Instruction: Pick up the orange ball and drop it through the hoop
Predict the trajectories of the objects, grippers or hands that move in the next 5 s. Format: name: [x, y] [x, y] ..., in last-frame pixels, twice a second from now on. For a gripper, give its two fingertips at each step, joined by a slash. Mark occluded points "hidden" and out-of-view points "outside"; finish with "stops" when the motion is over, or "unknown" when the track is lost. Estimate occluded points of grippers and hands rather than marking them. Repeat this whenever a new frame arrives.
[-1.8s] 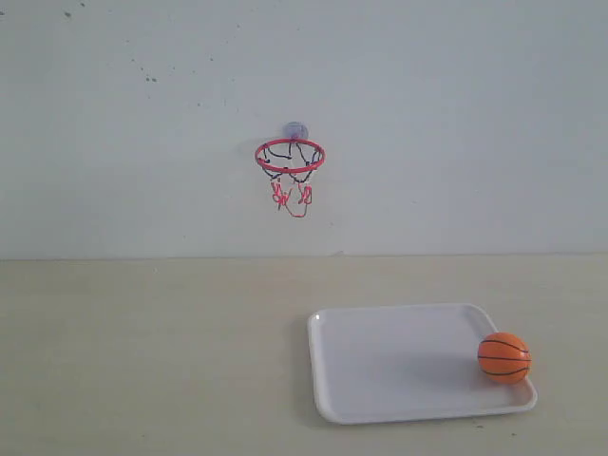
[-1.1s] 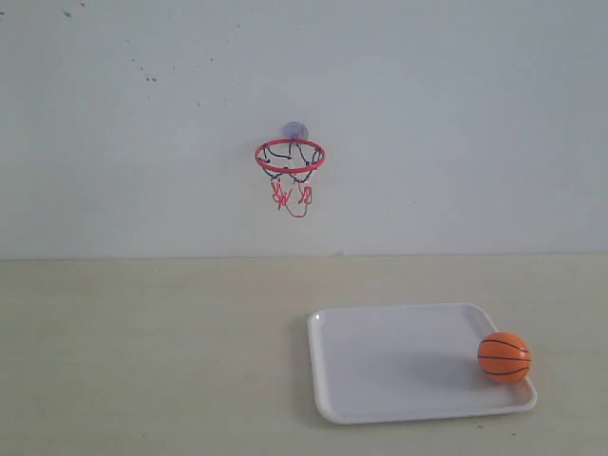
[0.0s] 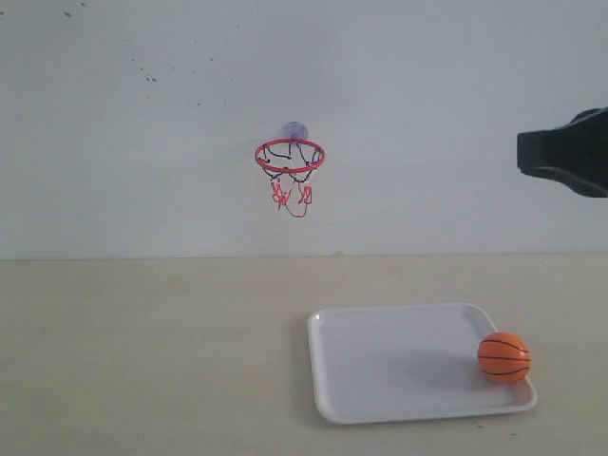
small orange basketball: [503, 357] [503, 357] [503, 357] [503, 357] [503, 357] [503, 357] [502, 342] [467, 253] [377, 133] [322, 115] [311, 113]
black robot gripper: outside outside [480, 312]/[553, 310] [481, 334]/[550, 335] [476, 347]/[541, 348] [476, 359]/[534, 359] [480, 349]/[531, 348] [447, 257]/[486, 255] [360, 136]/[379, 127] [303, 119]/[321, 108] [290, 117]/[310, 106]

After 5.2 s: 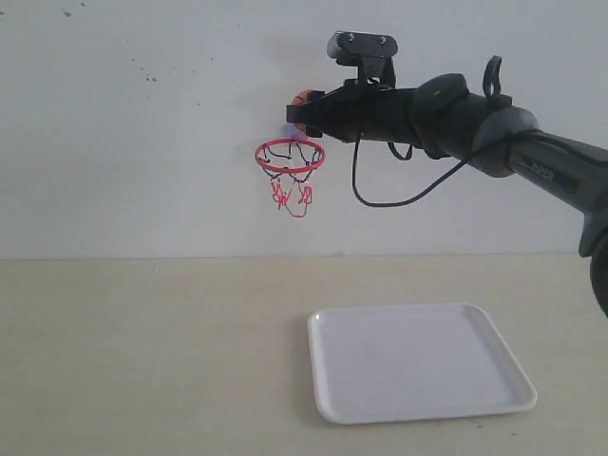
small orange basketball: [311, 110] [301, 135] [274, 195] [223, 309] [154, 443] hidden hidden hidden hidden hidden hidden
black robot gripper: [287, 114]/[309, 104] [276, 117]/[295, 107] [283, 126]/[298, 116] [320, 145]/[327, 134] [375, 183]/[391, 191] [398, 222]/[417, 234] [420, 260]/[443, 276] outside outside outside outside

